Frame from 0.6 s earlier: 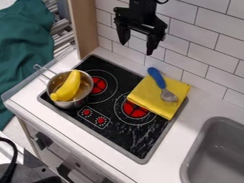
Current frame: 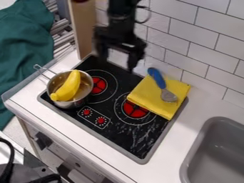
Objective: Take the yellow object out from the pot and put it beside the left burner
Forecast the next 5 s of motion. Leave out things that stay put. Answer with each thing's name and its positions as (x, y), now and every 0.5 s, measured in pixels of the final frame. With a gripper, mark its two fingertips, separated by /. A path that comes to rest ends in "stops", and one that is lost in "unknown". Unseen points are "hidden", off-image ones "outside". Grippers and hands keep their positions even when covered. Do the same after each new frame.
yellow toy banana: (68, 87) (68, 87) (68, 87) (68, 88) (69, 88) (72, 73) (92, 61) (111, 57) (116, 64) (117, 67) (119, 70)
black robot gripper: (103, 62)/(130, 72) (84, 71)/(110, 80) (65, 79)/(91, 88) (60, 84)/(82, 91) (63, 85)/(80, 90) (68, 69)/(85, 74) (87, 57)/(104, 62) (106, 54)/(122, 60) (112, 56)/(127, 62) (112, 44)/(132, 52) (113, 33)/(136, 42)

